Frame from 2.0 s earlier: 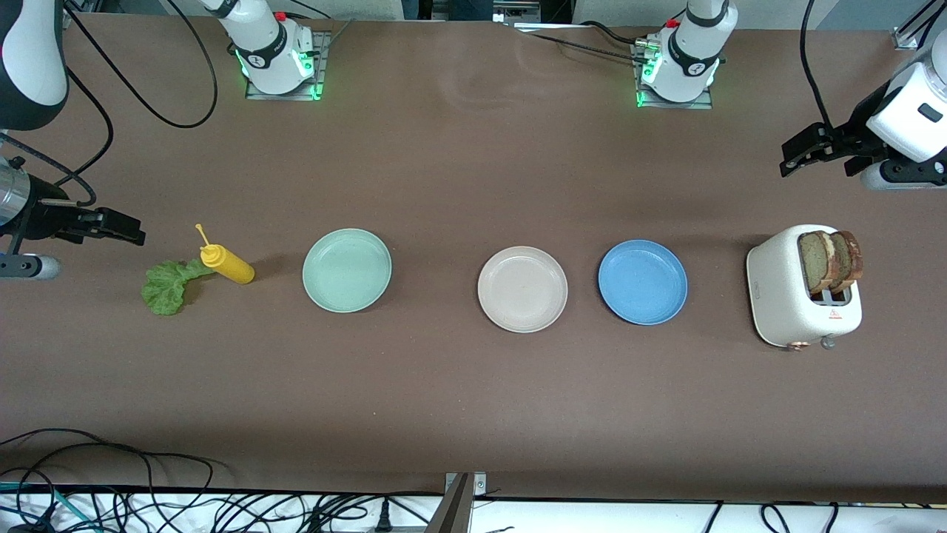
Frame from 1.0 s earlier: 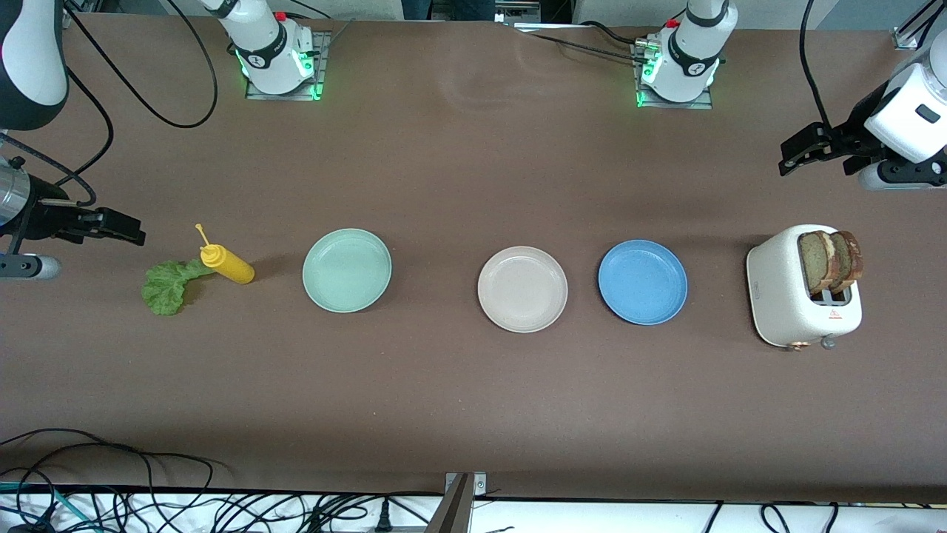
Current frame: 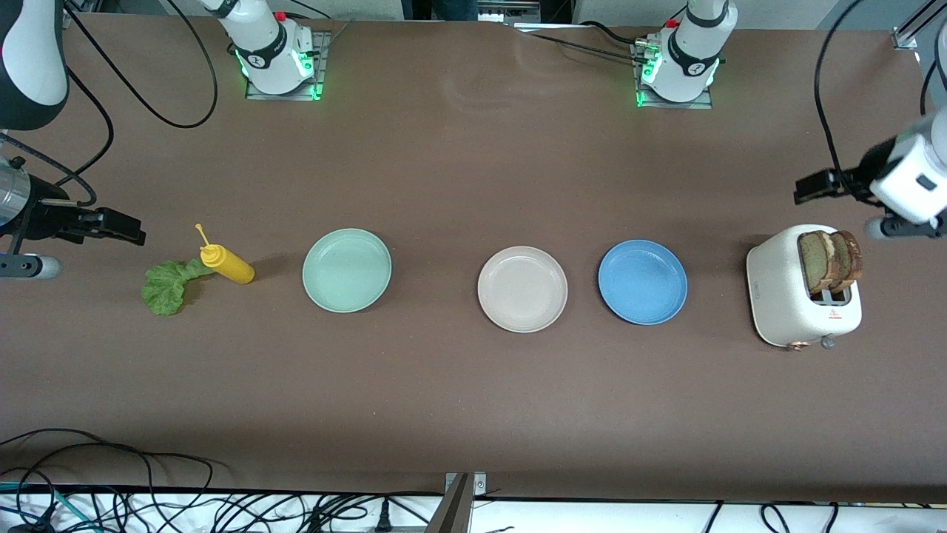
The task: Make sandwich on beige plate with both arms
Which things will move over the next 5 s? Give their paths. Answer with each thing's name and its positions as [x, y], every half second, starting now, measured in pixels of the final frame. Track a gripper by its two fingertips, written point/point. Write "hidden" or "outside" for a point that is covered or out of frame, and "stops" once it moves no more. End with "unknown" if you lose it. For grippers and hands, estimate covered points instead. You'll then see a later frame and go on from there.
light brown bread slice: [812, 264] [812, 264] [812, 264] [814, 261] [817, 253] [794, 238] [705, 232] [604, 239] [543, 265] [527, 278] [527, 282]
robot's left gripper: [798, 197]/[854, 194] [809, 254]/[859, 253] [798, 258]/[841, 257] [811, 255]/[822, 255] [833, 240]/[841, 240] [815, 219]/[821, 220] [724, 208]/[728, 210] [613, 231]/[617, 232] [558, 258]/[561, 260] [543, 272]/[544, 274] [540, 270]/[551, 281]

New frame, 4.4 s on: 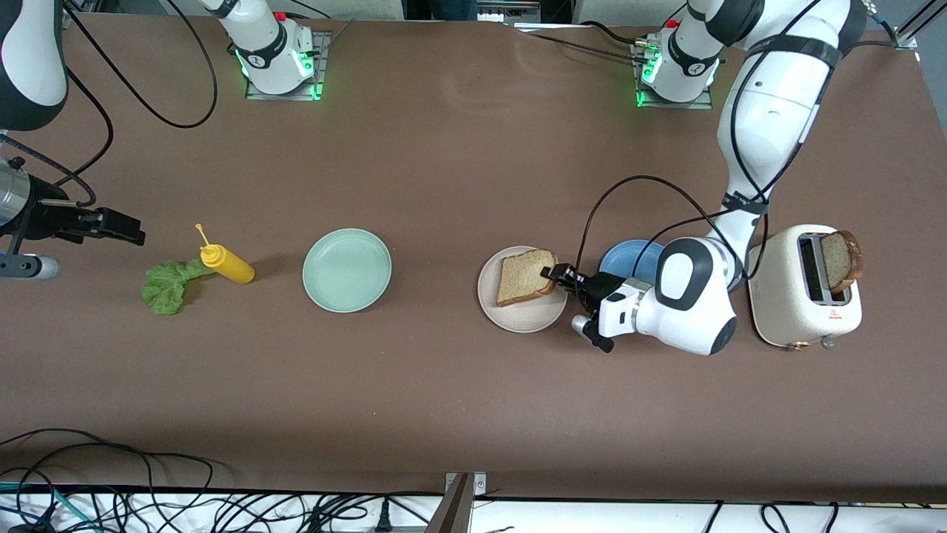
robot's left gripper: [543, 271]/[545, 272] [540, 270]/[548, 278] [562, 270]/[584, 294] [629, 266]/[662, 292] [702, 245]/[749, 268] [755, 208]/[812, 228] [760, 168]/[821, 177] [751, 167]/[811, 174] stops
robot's right gripper: [83, 238]/[139, 240] [84, 238]/[139, 240] [84, 238]/[139, 240] [61, 237]/[115, 243] [90, 253]/[136, 261] [122, 266]/[163, 274] [141, 287]/[180, 292] [158, 288]/[192, 291] [171, 291]/[178, 292] [156, 302]/[158, 302] [135, 282]/[137, 282]

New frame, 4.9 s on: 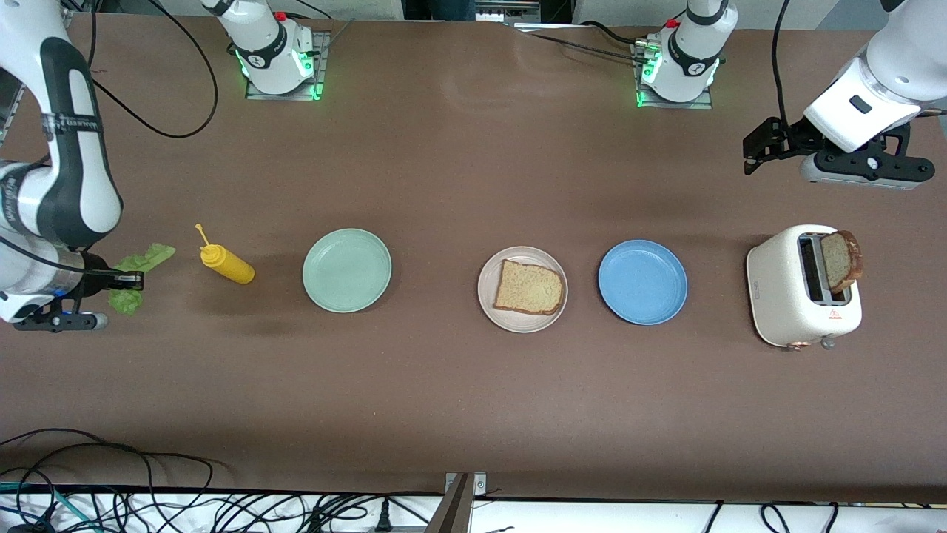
green lettuce leaf: [135, 277] [230, 280] [326, 284] [417, 287] [454, 287] [491, 286] [515, 286] stops
robot's right gripper: [137, 286]/[139, 286] [188, 286]/[190, 286] [304, 289]/[306, 289] [416, 294]/[418, 295] [497, 277]/[499, 278] [513, 288]/[514, 290] [511, 294]/[512, 296] [513, 293]/[514, 294] [506, 284]/[520, 302] [504, 281]/[523, 306] [499, 287]/[517, 313]

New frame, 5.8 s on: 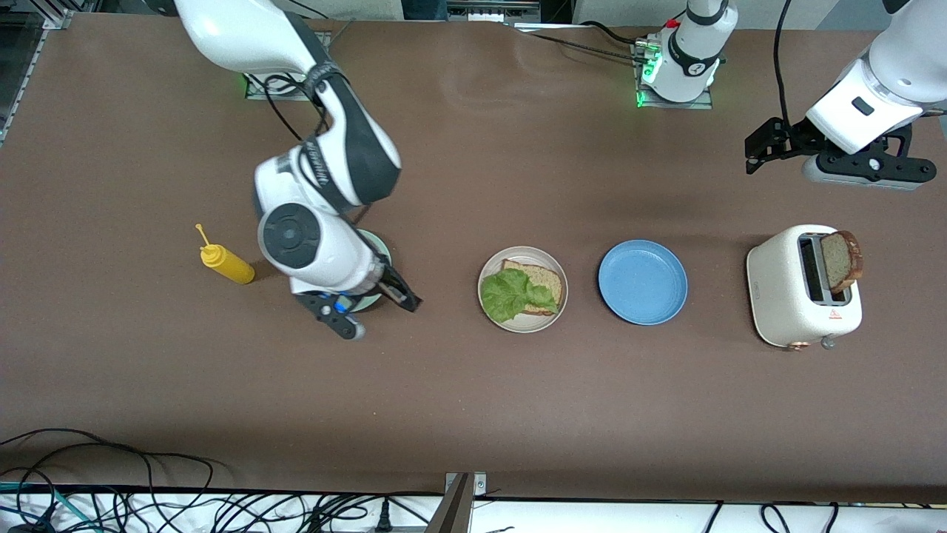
robot's right gripper: [378, 272]/[413, 300] [253, 264]/[301, 278] [166, 261]/[217, 260] [125, 269]/[170, 250] [127, 275]/[158, 244] [141, 286]/[165, 251] [169, 288]/[185, 250] [184, 286]/[196, 247] [199, 285]/[208, 246] [217, 286]/[225, 248] [237, 289]/[243, 256]

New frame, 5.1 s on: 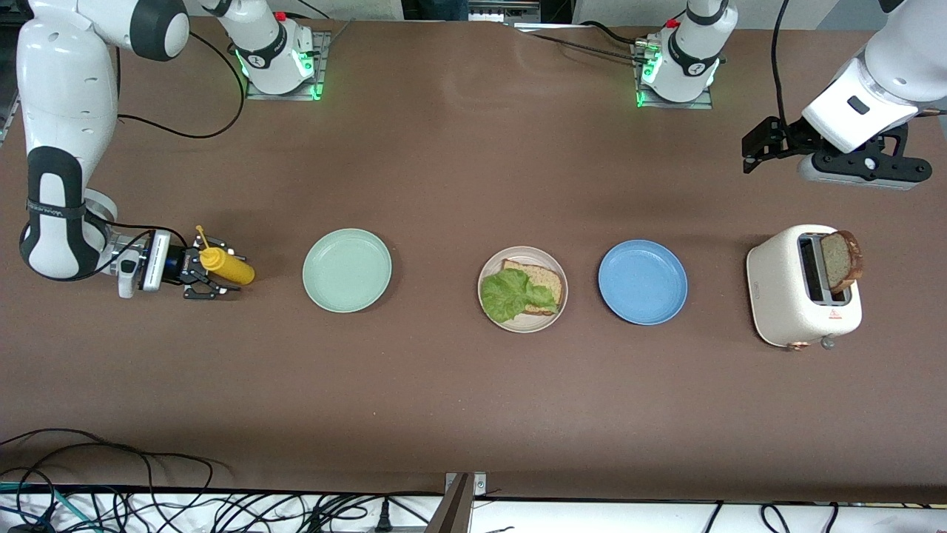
yellow mustard bottle: [225, 264] [240, 284] [287, 296] [349, 293] [407, 284] [419, 280] [432, 275] [443, 271] [439, 272] [398, 284] [355, 293]
robot's left gripper: [747, 167]/[807, 174] [745, 167]/[804, 174] [747, 167]/[807, 174] [748, 168]/[807, 175] [748, 168]/[808, 175] [749, 169]/[808, 176] [762, 166]/[821, 171] [796, 172]/[856, 172] [836, 180]/[893, 181] [848, 212]/[903, 212] [823, 234]/[872, 235]
robot's right gripper: [239, 288]/[245, 259] [249, 295]/[252, 280] [289, 316]/[292, 302] [334, 316]/[338, 303] [374, 296]/[379, 284] [390, 283]/[395, 273] [406, 287]/[409, 277] [419, 279]/[421, 272] [418, 280]/[420, 273] [378, 294]/[382, 284] [292, 300]/[299, 287]

